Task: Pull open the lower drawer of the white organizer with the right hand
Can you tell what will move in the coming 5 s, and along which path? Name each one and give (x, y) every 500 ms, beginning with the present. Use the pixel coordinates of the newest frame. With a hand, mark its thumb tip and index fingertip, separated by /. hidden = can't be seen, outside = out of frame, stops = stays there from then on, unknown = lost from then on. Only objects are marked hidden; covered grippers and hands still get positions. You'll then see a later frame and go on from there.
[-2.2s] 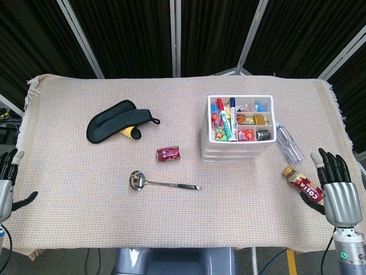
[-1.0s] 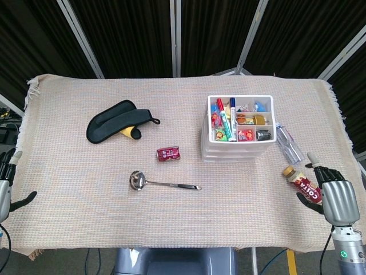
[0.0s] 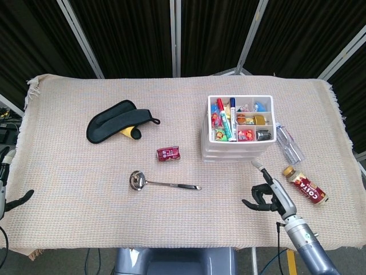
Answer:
clear plastic drawer: (236, 137) (236, 137) (236, 137) (235, 137) (235, 137) (234, 138) (233, 142) (233, 146) stops
right robot hand: (242, 200)/(252, 162) (232, 191)/(243, 157) (227, 181)/(238, 152) (224, 174)/(233, 150) (220, 172)/(227, 150) (217, 171)/(224, 151) (214, 177)/(221, 156) (213, 188)/(219, 163) (216, 197)/(221, 167) (226, 194)/(235, 163) (236, 181)/(250, 155)

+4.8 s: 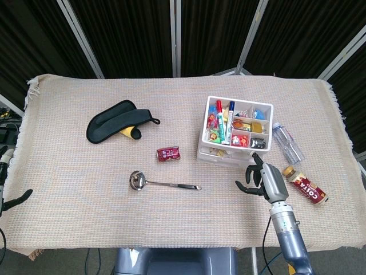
clear plastic drawer: (233, 147) (233, 147) (232, 151) (230, 157) (228, 165) (227, 170) stops
small white item with black loop: (230, 151) (230, 151) (229, 155) (227, 160) (224, 167) (223, 173) stops
left robot hand: (32, 190)/(13, 150) (31, 190)/(13, 150) (32, 190)/(13, 149) (33, 190)/(14, 150) (33, 190)/(14, 150) (33, 190)/(15, 150) (32, 190)/(14, 149) (31, 189)/(11, 149) (29, 189)/(7, 148) stops
right robot hand: (236, 182)/(250, 155) (236, 180)/(249, 155) (237, 182)/(247, 162) (235, 190)/(245, 170) (233, 199)/(242, 179) (232, 206)/(240, 185) (231, 212)/(236, 183) (231, 208)/(234, 172) (232, 192)/(233, 164) (227, 185)/(226, 164) (223, 181)/(222, 165)

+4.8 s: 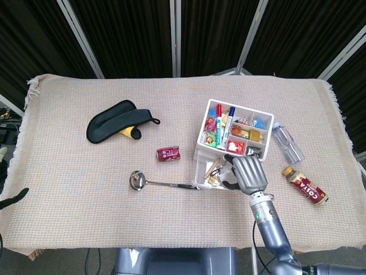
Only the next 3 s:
small white item with black loop: (222, 174) (222, 173) (221, 173) (231, 170) (267, 158) (295, 161) (276, 170)
right robot hand: (224, 182)/(222, 164) (223, 179)/(221, 167) (222, 177)/(221, 169) (232, 174)/(233, 165) (267, 163)/(270, 153) (293, 166)/(297, 157) (297, 172)/(303, 152)

